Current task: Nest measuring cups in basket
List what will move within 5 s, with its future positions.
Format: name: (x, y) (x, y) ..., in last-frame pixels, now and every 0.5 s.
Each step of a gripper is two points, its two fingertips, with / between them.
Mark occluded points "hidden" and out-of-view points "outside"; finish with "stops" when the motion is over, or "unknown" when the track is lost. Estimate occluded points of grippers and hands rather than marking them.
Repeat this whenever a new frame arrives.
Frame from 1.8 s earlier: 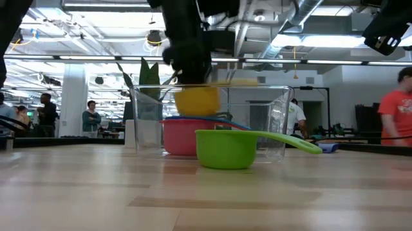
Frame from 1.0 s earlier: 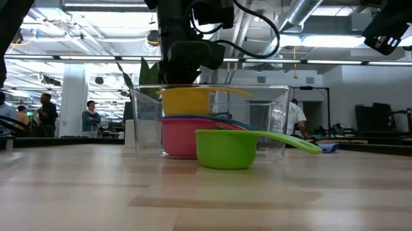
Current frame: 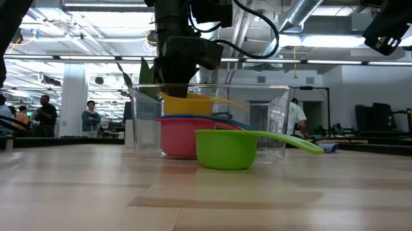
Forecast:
yellow measuring cup: (191, 108) (190, 119) (189, 127) stops
green measuring cup: (234, 148) (234, 148) (234, 148) (234, 148) (234, 148) (234, 148) (234, 148) (235, 147) (236, 147) (232, 147) (224, 147)
robot's left gripper: (178, 117)/(180, 116) (170, 107)/(172, 105) (180, 16)/outside outside (277, 110)/(296, 104) (223, 106)/(223, 109) (222, 128)/(220, 136) (229, 124)/(229, 133) (229, 124)/(229, 133) (236, 138)/(237, 147) (234, 148)/(234, 158)
robot's right gripper: (366, 33)/(364, 36) (366, 33)/(364, 37) (366, 33)/(364, 37) (367, 34)/(365, 38) (369, 37)/(367, 41) (370, 39)/(368, 43) stops

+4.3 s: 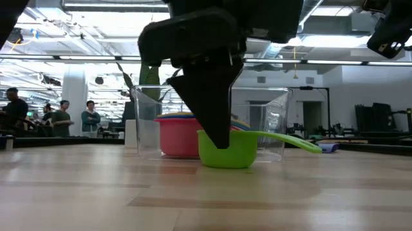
yellow measuring cup: (191, 127) (191, 127) (191, 127) (191, 127) (202, 128) stops
green measuring cup: (236, 147) (227, 147) (219, 146) (223, 138) (209, 97) (194, 43) (209, 59) (204, 87) (201, 101) (201, 107) (201, 111)
pink measuring cup: (188, 136) (188, 136) (188, 136) (188, 136) (200, 136) stops
blue measuring cup: (190, 131) (190, 131) (190, 131) (190, 131) (201, 132) stops
robot's left gripper: (226, 137)/(224, 146) (234, 149)/(233, 158) (234, 149)/(234, 158) (220, 159)/(220, 162) (207, 105)/(207, 105) (191, 21)/(191, 21) (220, 69)/(220, 69) (213, 95)/(213, 95) (204, 111)/(204, 111) stops

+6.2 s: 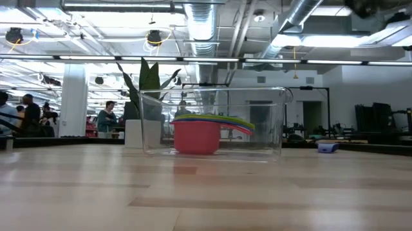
yellow measuring cup: (202, 128) (202, 128) (202, 128) (202, 128) (200, 128) (190, 128) (180, 128) (176, 128) stops
green measuring cup: (202, 125) (202, 125) (202, 125) (202, 125) (200, 125) (190, 125) (181, 124) (177, 124) stops
pink measuring cup: (200, 136) (200, 136) (200, 136) (200, 136) (198, 136) (188, 136) (178, 135) (174, 135) stops
blue measuring cup: (201, 132) (201, 132) (201, 132) (201, 132) (199, 132) (189, 132) (180, 132) (176, 132) stops
clear plastic basket: (212, 124) (212, 124) (212, 124) (212, 124) (210, 124) (197, 123) (185, 122) (180, 122) stops
robot's left gripper: outside outside (73, 74)/(73, 74) (138, 93)/(138, 93) (161, 93)/(161, 93) (161, 100)/(161, 100) (105, 46)/(105, 46) outside outside outside outside
robot's right gripper: outside outside outside (237, 44)/(237, 44) (237, 78)/(237, 78) (237, 71)/(237, 71) (295, 16)/(295, 16) outside outside outside outside

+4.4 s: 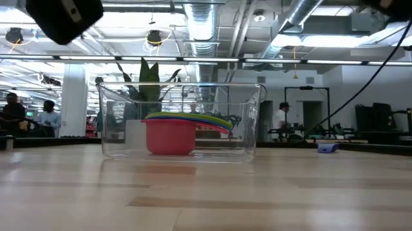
robot's left gripper: outside outside outside (100, 2)/(100, 2) (95, 15)/(95, 15) (85, 20)/(85, 20) (84, 20)/(84, 20) (84, 20)/(84, 20) (86, 20)/(86, 20) (85, 23)/(85, 23) (84, 29)/(84, 29)
robot's right gripper: outside outside outside outside outside outside outside (370, 136)/(357, 144) (370, 65)/(366, 76) (339, 79)/(340, 91) (346, 129)/(347, 133)

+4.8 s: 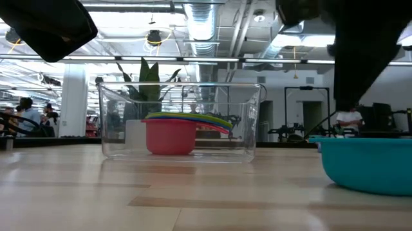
teal measuring cup: (379, 165) (379, 165) (377, 164) (370, 162) (326, 123) (257, 61) (197, 12) (183, 38) (182, 74) (179, 88) (180, 94)
robot's left gripper: (84, 29)/(84, 29) (84, 28)/(84, 28) (85, 28)/(85, 28) (85, 28)/(85, 28) (90, 29)/(90, 29) (91, 29)/(91, 29) (88, 37)/(88, 37) stops
robot's right gripper: (336, 101)/(339, 112) (354, 139)/(353, 137) (368, 144)/(364, 144) (370, 157)/(369, 156) (315, 11)/(315, 11) outside (197, 8)/(197, 8) (186, 36)/(186, 36) (178, 70)/(177, 70) (171, 77)/(171, 77) (175, 82)/(175, 82)

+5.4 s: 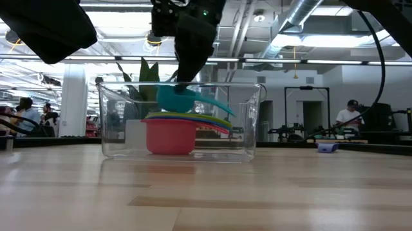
teal measuring cup: (181, 100) (178, 101) (180, 101) (180, 102) (180, 110) (180, 118) stops
robot's left gripper: (91, 38)/(91, 38) (91, 38)/(91, 38) (91, 38)/(91, 38) (90, 38)/(90, 38) (88, 38)/(88, 38) (86, 40)/(86, 40) (72, 52)/(72, 52) (138, 65)/(138, 65) (180, 55)/(180, 55) (150, 44)/(150, 44) (133, 35)/(133, 35)
robot's right gripper: (177, 92)/(177, 93) (173, 94)/(173, 94) (175, 94)/(175, 95) (175, 94)/(175, 95) (182, 92)/(183, 94) (227, 48)/(229, 54) (269, 12)/(269, 17) (354, 45)/(355, 48) outside outside outside

